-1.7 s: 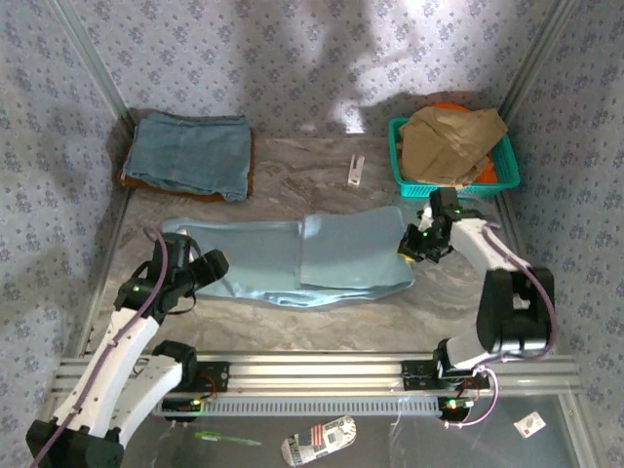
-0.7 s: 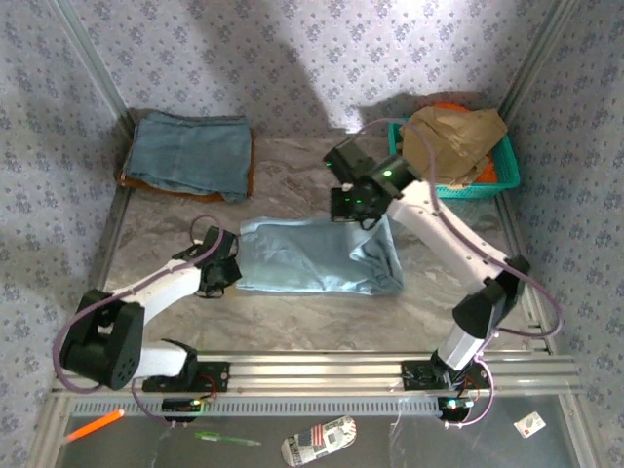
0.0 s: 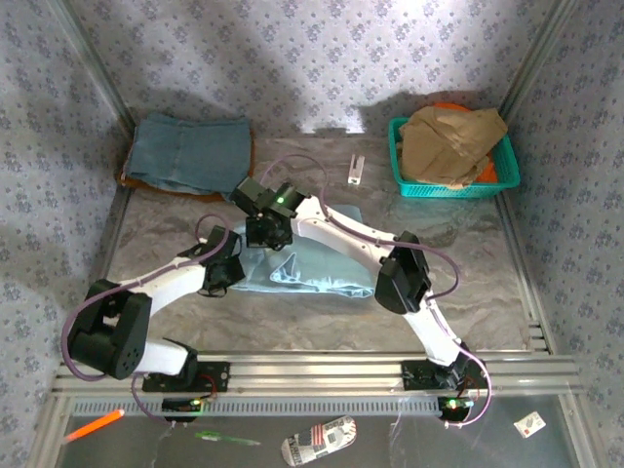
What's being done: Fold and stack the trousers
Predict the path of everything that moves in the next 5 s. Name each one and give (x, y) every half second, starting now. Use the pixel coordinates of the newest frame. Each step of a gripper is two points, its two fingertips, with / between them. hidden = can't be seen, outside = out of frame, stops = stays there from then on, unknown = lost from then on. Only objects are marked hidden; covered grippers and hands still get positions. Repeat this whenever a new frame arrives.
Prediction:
robot's left gripper: (233, 278)/(233, 278) (233, 279)/(233, 279) (220, 277)/(230, 270) (252, 252)/(252, 252) (247, 272)/(247, 272) (227, 273)/(234, 269) (245, 244)/(246, 244) (229, 247)/(235, 243) (191, 231)/(218, 219) (203, 207)/(220, 200) (206, 202)/(218, 196)
robot's right gripper: (263, 242)/(263, 242) (244, 246)/(248, 247) (245, 218)/(259, 223) (344, 255)/(344, 256) (345, 282)/(345, 282) (351, 228)/(353, 229) (339, 221)/(339, 221) (332, 206)/(341, 209) (330, 225)/(346, 227) (336, 226)/(352, 229) (333, 231)/(349, 234)

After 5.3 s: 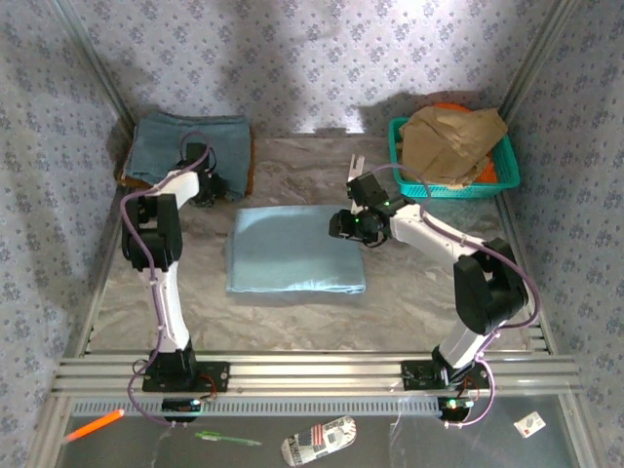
light blue trousers: (295, 250) (297, 250) (297, 251) (298, 252) (300, 256) (312, 274) stops
folded blue jeans: (190, 156) (213, 167) (228, 174) stops
folded rust-brown trousers: (188, 162) (209, 175) (223, 184) stops
robot's left gripper: (212, 196)/(218, 193) (227, 199)/(227, 199) (261, 209)/(267, 205) (217, 195)/(242, 181) (251, 256)/(251, 256) (233, 275)/(233, 275) (264, 246)/(264, 246) (255, 243)/(255, 243) (247, 255)/(251, 254) (229, 296)/(253, 284) (232, 307)/(250, 297)
robot's right gripper: (334, 231)/(349, 234) (331, 233)/(346, 235) (345, 239)/(361, 242) (334, 252)/(344, 253) (315, 267)/(315, 267) (329, 281)/(330, 281) (329, 279)/(329, 279) (332, 286)/(332, 286) (333, 293)/(334, 293) (357, 252)/(380, 252) (363, 269)/(378, 270)

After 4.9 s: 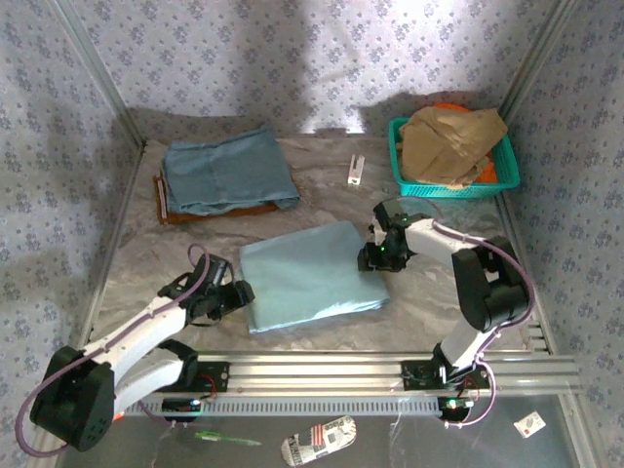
light blue trousers: (311, 277) (308, 277) (308, 278) (311, 277) (318, 274) (319, 272) (302, 232) (264, 197) (229, 169) (224, 160) (221, 167)
robot's left gripper: (232, 307)/(250, 297) (234, 305)/(253, 296) (236, 304)/(252, 296) (238, 303)/(253, 296) (262, 288)/(265, 287) (260, 280)/(260, 280) (245, 240)/(245, 240) (186, 189)/(186, 189) (173, 183)/(173, 183) (168, 175)/(168, 175) (149, 197)/(162, 179)
robot's right gripper: (363, 267)/(378, 268) (355, 272)/(368, 273) (354, 277)/(366, 278) (353, 277)/(367, 278) (356, 278)/(368, 279) (365, 275)/(367, 275) (361, 247)/(363, 248) (298, 167)/(300, 167) (280, 168)/(281, 168) (275, 155)/(280, 157) (301, 148)/(312, 155)

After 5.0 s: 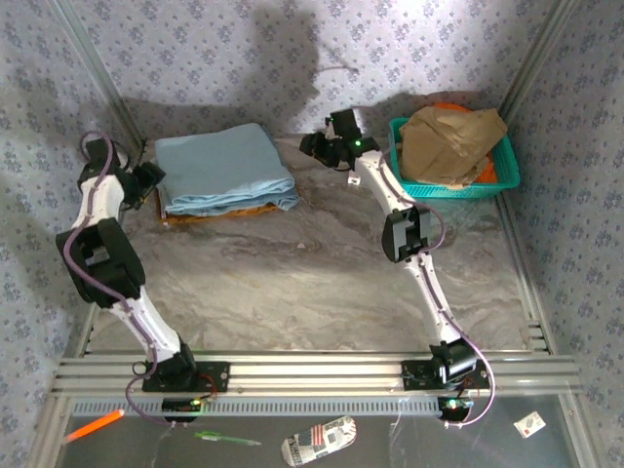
light blue trousers: (220, 168) (220, 168) (210, 164) (196, 155) (194, 154) (194, 150) stops
folded blue jeans: (228, 175) (228, 175) (214, 170) (200, 164) (198, 163) (197, 158) stops
folded rust-brown trousers: (223, 184) (223, 184) (212, 177) (200, 170) (199, 169) (198, 164) stops
robot's left gripper: (147, 196)/(160, 178) (225, 182)/(225, 182) (216, 198)/(216, 198) (189, 187)/(189, 187) (211, 201)/(214, 197) (254, 207)/(254, 207) (258, 204)/(259, 203) (180, 195)/(213, 181) (167, 235)/(205, 228) (158, 253)/(193, 245) (174, 234)/(207, 230)
robot's right gripper: (301, 148)/(312, 155) (315, 161)/(328, 166) (346, 193)/(360, 198) (353, 193)/(366, 198) (370, 198)/(385, 203) (386, 219)/(402, 224) (389, 221)/(407, 227) (394, 209)/(426, 217) (393, 221)/(431, 209) (385, 239)/(421, 223) (396, 241)/(433, 230)

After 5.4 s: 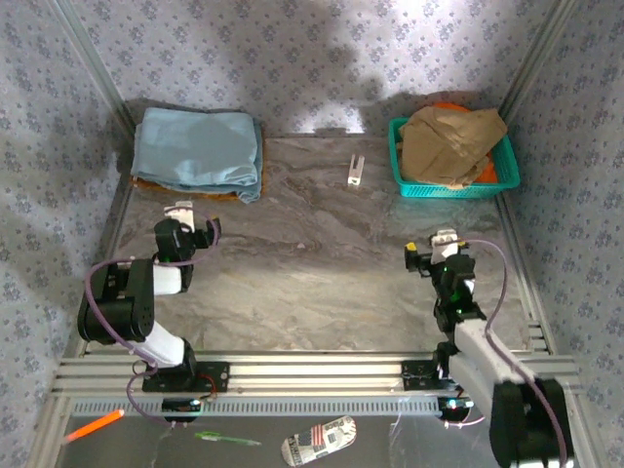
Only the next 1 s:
robot's right gripper: (412, 243)/(449, 239) (414, 223)/(447, 223) (416, 220)/(449, 221)

